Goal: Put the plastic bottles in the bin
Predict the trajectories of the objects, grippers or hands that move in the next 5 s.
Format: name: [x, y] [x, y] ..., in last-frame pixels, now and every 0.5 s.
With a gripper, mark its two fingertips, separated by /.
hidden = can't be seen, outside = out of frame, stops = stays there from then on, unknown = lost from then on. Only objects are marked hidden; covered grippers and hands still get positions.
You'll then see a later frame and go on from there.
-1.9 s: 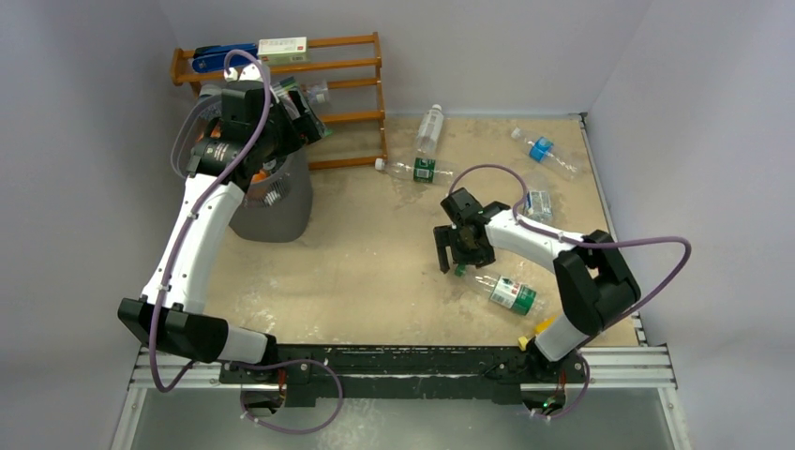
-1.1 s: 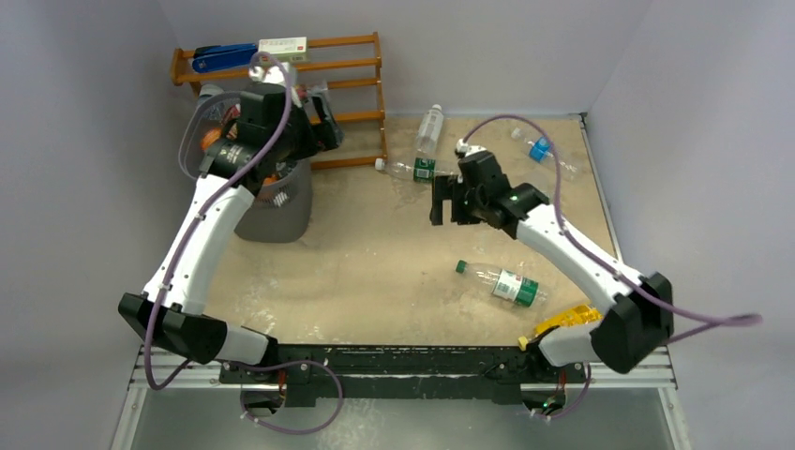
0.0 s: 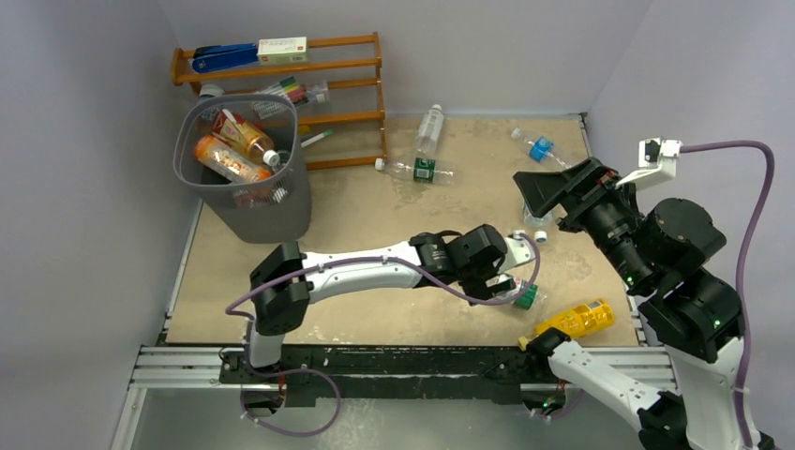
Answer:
clear bottle with green cap and green-white label: [503, 287] [501, 291] [498, 285] [426, 138] [265, 82] [230, 118] [222, 141] stops
robot's left gripper: [471, 255]/[486, 291] [498, 267]/[505, 303] [487, 274]/[494, 295] [412, 155]/[437, 171] [250, 107]/[285, 99] [221, 144]/[248, 126] [219, 162]/[242, 132] [245, 134]/[278, 111] [391, 183]/[429, 187] [496, 272]/[527, 295] [541, 290]/[567, 317]
robot's right gripper: [516, 170]/[549, 180] [508, 176]/[541, 184] [499, 183]/[532, 190] [493, 182]/[525, 188] [473, 187]/[503, 191] [474, 197]/[503, 200] [468, 200]/[497, 203] [467, 199]/[499, 207] [498, 160]/[530, 170] [470, 153]/[479, 129] [492, 215]/[489, 182]

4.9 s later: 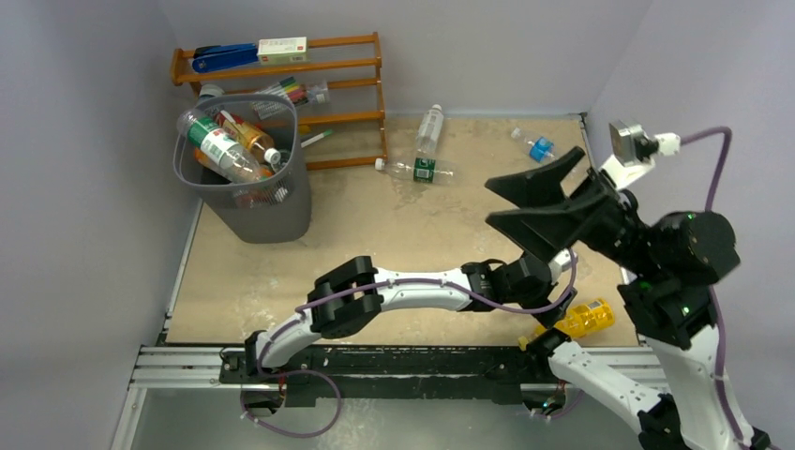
yellow bottle: [571, 323] [571, 323] [569, 319] [565, 315] [494, 267] [413, 195] [328, 95] [277, 62] [258, 78] [245, 88] [258, 107]
robot's left gripper: [538, 291]/[564, 318] [561, 296]/[584, 325] [569, 299]/[589, 329] [551, 310]/[564, 337] [482, 272]/[498, 289] [402, 186]/[428, 192] [312, 85]/[340, 79] [255, 70]/[283, 61] [250, 91]/[276, 83] [233, 97]/[258, 86] [230, 105]/[265, 88]
robot's right gripper: [485, 207]/[484, 176] [488, 227]/[487, 197] [487, 237]/[487, 210] [485, 237]/[486, 210] [469, 225]/[473, 204] [453, 209]/[457, 189] [464, 223]/[465, 201] [461, 229]/[463, 209] [452, 226]/[457, 210] [438, 220]/[446, 210] [438, 221]/[445, 211]

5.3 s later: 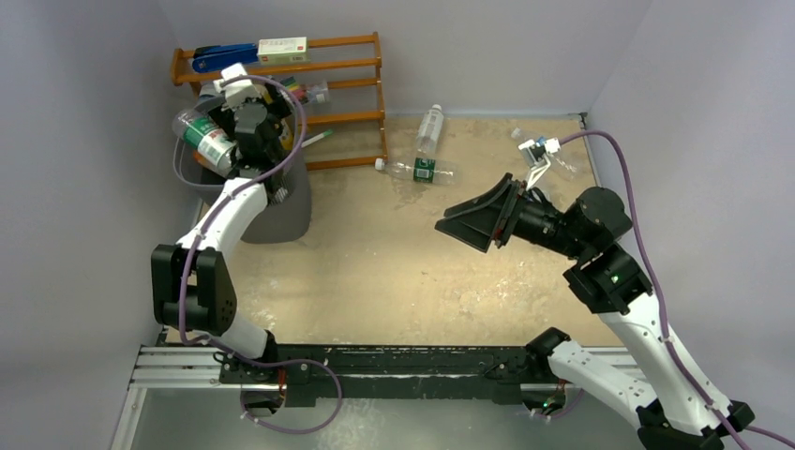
clear bottle with blue-white label: [538, 208] [538, 208] [538, 208] [538, 208] [538, 208] [535, 210] [517, 204] [468, 180] [413, 166] [378, 165] [360, 167]
robot's left gripper: [231, 107]/[268, 90] [217, 70]/[259, 51] [338, 200]/[373, 195] [346, 232]/[381, 233] [351, 251]/[385, 255] [349, 253]/[384, 257] [353, 249]/[388, 249] [338, 190]/[375, 181] [308, 147]/[338, 128] [326, 143]/[352, 125] [319, 150]/[349, 133]
robot's right gripper: [437, 220]/[445, 209] [430, 218]/[440, 209] [434, 196]/[462, 202] [483, 184]/[518, 195] [517, 171]/[551, 185] [516, 191]/[548, 203] [506, 209]/[524, 214] [446, 190]/[458, 186] [397, 178]/[402, 168] [364, 169]/[374, 160] [340, 181]/[353, 172]

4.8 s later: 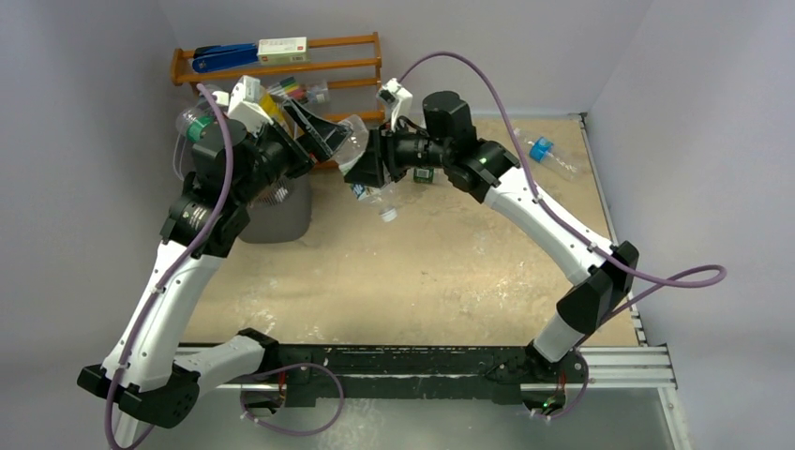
clear bottle with blue-white label: [364, 165] [352, 172] hidden hidden hidden [265, 118] stops
robot's left gripper: [320, 145]/[349, 129] [316, 152]/[347, 136] [319, 135]/[341, 126] [257, 91]/[284, 81] [204, 63]/[234, 51] [229, 93]/[255, 83] [239, 103]/[265, 93] [239, 116]/[270, 103] [229, 107]/[267, 93] [241, 102]/[281, 88] [266, 119]/[304, 109]
robot's right gripper: [346, 177]/[359, 169] [332, 184]/[346, 174] [326, 182]/[346, 169] [345, 194]/[369, 173] [355, 217]/[379, 199] [362, 222]/[386, 203] [362, 222]/[385, 204] [362, 223]/[385, 204] [359, 221]/[385, 204] [402, 168]/[432, 165] [435, 145]/[461, 149]

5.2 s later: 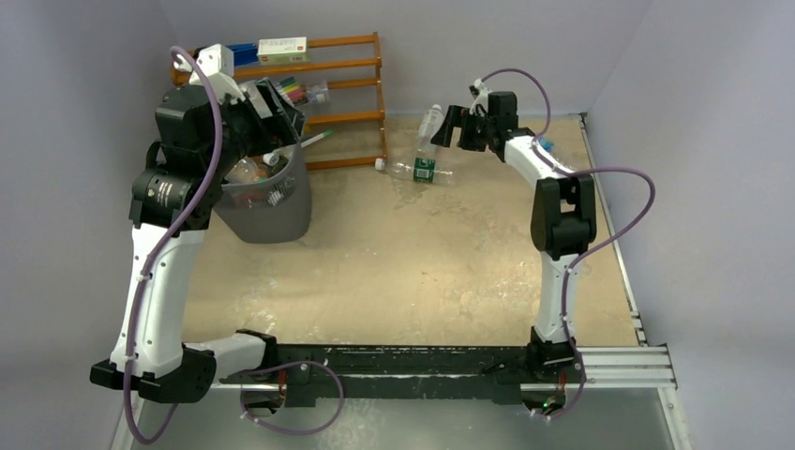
clear bottle with white cap and dark green label: [417, 170] [409, 181] [392, 189] [384, 192] [383, 198] [384, 198] [380, 190] [360, 195] [347, 203] [299, 179] [249, 164]
robot's left gripper: [268, 124]/[305, 115] [281, 148]/[319, 140] [275, 151]/[315, 143] [280, 157]/[320, 150] [292, 160]/[333, 152] [318, 168]/[353, 158] [328, 172]/[360, 159] [320, 161]/[352, 145] [324, 156]/[336, 150] [291, 123]/[304, 116] [172, 98]/[189, 87]
robot's right gripper: [432, 141]/[456, 144] [414, 182]/[435, 180] [396, 208]/[419, 203] [382, 207]/[406, 201] [388, 223]/[403, 219] [384, 229]/[399, 224] [376, 219]/[389, 212] [356, 226]/[369, 216] [349, 232]/[362, 221] [340, 226]/[362, 204] [369, 240]/[390, 216]

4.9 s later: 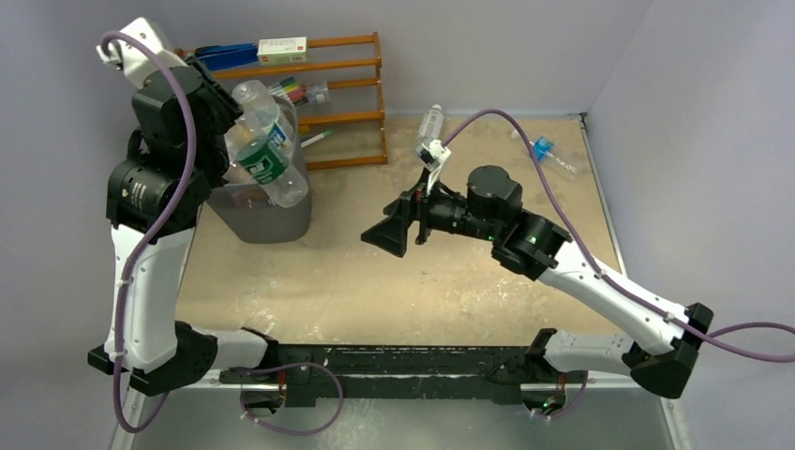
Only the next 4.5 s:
clear bottle with white cap and dark green label: [263, 162] [235, 162] [231, 157] [232, 152] stops
robot's left gripper: [204, 96]/[220, 86] [132, 101]/[149, 89] [100, 82]/[115, 71] [134, 92]/[149, 84] [150, 104]/[166, 96] [157, 113]/[175, 105] [150, 128]/[185, 108] [149, 122]/[184, 94] [167, 119]/[202, 91] [200, 98]/[232, 72]
robot's right gripper: [362, 234]/[383, 209] [384, 257]/[405, 234] [384, 266]/[406, 245] [376, 271]/[398, 252] [372, 270]/[393, 251] [379, 268]/[400, 248] [384, 269]/[403, 250] [389, 273]/[408, 254] [388, 279]/[408, 262] [387, 284]/[406, 268]

